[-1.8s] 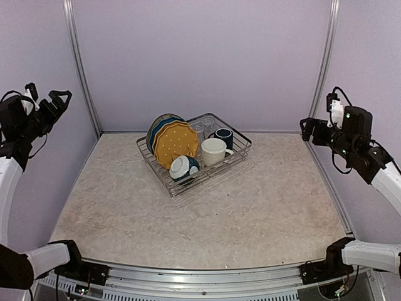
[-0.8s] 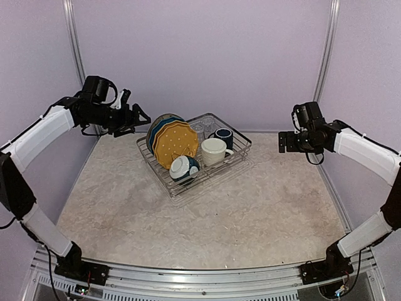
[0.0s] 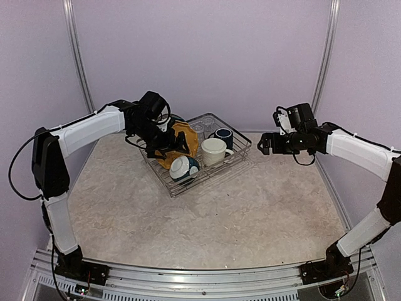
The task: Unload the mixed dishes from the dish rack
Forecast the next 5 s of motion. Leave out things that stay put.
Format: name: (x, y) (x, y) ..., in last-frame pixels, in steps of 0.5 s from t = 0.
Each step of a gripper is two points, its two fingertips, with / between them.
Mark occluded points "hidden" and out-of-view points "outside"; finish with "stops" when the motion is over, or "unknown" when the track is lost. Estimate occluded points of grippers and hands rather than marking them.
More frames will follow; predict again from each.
robot's left gripper: (167, 157)/(189, 152) (145, 136)/(162, 132) (156, 131)/(165, 131) (161, 133)/(169, 135) (164, 133)/(174, 138) (165, 133)/(174, 139) (166, 134)/(176, 140) (173, 138)/(183, 143) (173, 139)/(180, 143) stops
robot's right gripper: (258, 146)/(280, 147) (254, 148)/(275, 149) (255, 150)/(277, 151) (257, 150)/(279, 150) (257, 151)/(279, 151) (257, 153)/(279, 154) (257, 155)/(279, 155) stops

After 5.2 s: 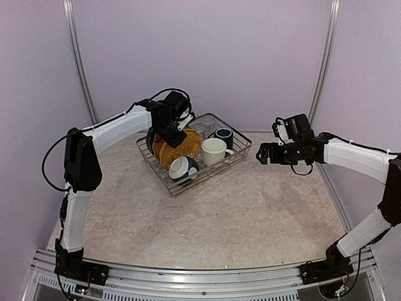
yellow polka-dot plate: (180, 148) (177, 147) (175, 143) (173, 136) (165, 123) (154, 110) (171, 120) (200, 140) (206, 142) (215, 151) (247, 161)
robot's left gripper: (173, 138)/(177, 142) (172, 138)/(176, 141) (170, 133)/(174, 136) (170, 130)/(173, 133) (161, 117)/(165, 119) (137, 104)/(142, 104) (150, 118)/(152, 115) (185, 139)/(188, 136) (193, 140)/(196, 137) (192, 142)/(199, 133) (173, 125)/(184, 111)
robot's right gripper: (257, 156)/(278, 157) (257, 156)/(278, 157) (257, 156)/(278, 157) (257, 155)/(278, 157) (256, 154)/(277, 156) (253, 156)/(274, 158) (239, 145)/(257, 151) (225, 141)/(232, 150) (224, 147)/(227, 152) (229, 149)/(229, 152) (263, 160)/(264, 163)

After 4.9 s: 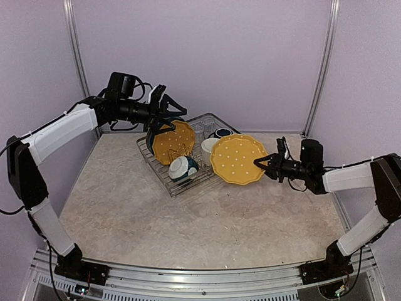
yellow polka-dot plate: (239, 159) (288, 167) (290, 177) (291, 181) stops
robot's left gripper: (175, 127)/(186, 113) (164, 125)/(175, 111) (155, 126)/(166, 111) (151, 128)/(164, 114) (143, 135)/(159, 121) (135, 129)/(150, 117) (153, 122)/(163, 118) (160, 129)/(170, 129) (161, 130)/(170, 131) (163, 132)/(172, 135) (168, 133)/(172, 136)
robot's right gripper: (255, 161)/(256, 164) (302, 173)/(302, 176) (303, 186)/(303, 189) (306, 178)/(311, 190) (318, 171)/(333, 186) (316, 161)/(330, 174) (308, 157)/(322, 168) (303, 158)/(318, 168) (301, 157)/(315, 168) stops

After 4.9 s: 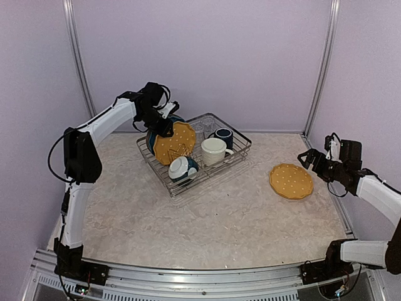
yellow polka-dot plate: (175, 144) (175, 144) (175, 144) (172, 141) (170, 140) (172, 131) (165, 114) (172, 115) (192, 130) (209, 143) (212, 145)
robot's left gripper: (167, 133)/(173, 136) (169, 134)/(173, 137) (170, 133)/(173, 137) (166, 129)/(169, 132) (165, 128)/(168, 131) (162, 114)/(166, 117) (158, 109)/(162, 109) (152, 108)/(155, 106) (182, 128)/(185, 125) (194, 137)/(197, 135) (198, 141)/(200, 139)
robot's right gripper: (299, 157)/(314, 167) (298, 157)/(313, 167) (297, 157)/(312, 167) (296, 157)/(311, 167) (295, 157)/(311, 168) (295, 157)/(310, 167) (295, 157)/(310, 167) (280, 158)/(296, 167) (245, 143)/(253, 153) (236, 145)/(241, 154) (229, 151)/(231, 155)

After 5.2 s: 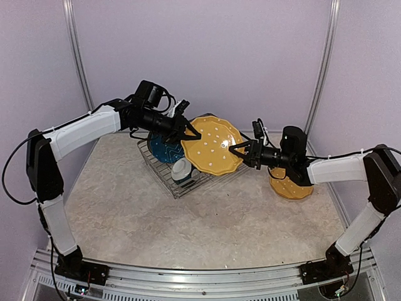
yellow polka-dot plate: (212, 145) (213, 152) (251, 142) (291, 153) (294, 171) (293, 175) stops
robot's left gripper: (197, 140)/(200, 138) (192, 138)/(203, 129) (185, 127)/(196, 117) (183, 129)/(195, 119) (180, 130)/(193, 121) (179, 130)/(192, 121) (180, 132)/(193, 124) (180, 131)/(195, 124) (173, 134)/(190, 127) (151, 123)/(166, 117) (157, 124)/(169, 123)
robot's right gripper: (230, 150)/(231, 152) (233, 150)/(234, 152) (270, 144)/(270, 147) (314, 157)/(315, 160) (309, 174)/(310, 177) (309, 176)/(310, 179) (308, 176)/(309, 179) (305, 180)/(312, 185) (309, 178)/(322, 183) (311, 166)/(325, 171) (307, 165)/(322, 170)

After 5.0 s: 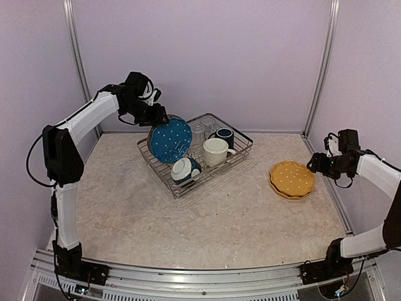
blue polka-dot plate: (171, 141) (171, 141) (172, 142) (175, 143) (174, 142) (175, 141) (171, 135) (168, 121) (167, 116) (190, 127) (209, 141)
robot's left gripper: (157, 124)/(169, 123) (158, 125)/(170, 128) (162, 126)/(174, 131) (168, 133)/(176, 136) (167, 131)/(173, 134) (171, 132)/(173, 135) (166, 128)/(169, 131) (158, 109)/(162, 111) (148, 111)/(152, 110) (170, 126)/(173, 123) (193, 140)/(196, 138)
robot's right gripper: (307, 166)/(322, 171) (307, 165)/(321, 170) (306, 166)/(320, 171) (303, 167)/(317, 172) (300, 167)/(314, 173) (299, 169)/(313, 174) (298, 169)/(312, 174) (296, 169)/(311, 174) (285, 165)/(302, 171) (252, 148)/(266, 153) (242, 134)/(249, 141)

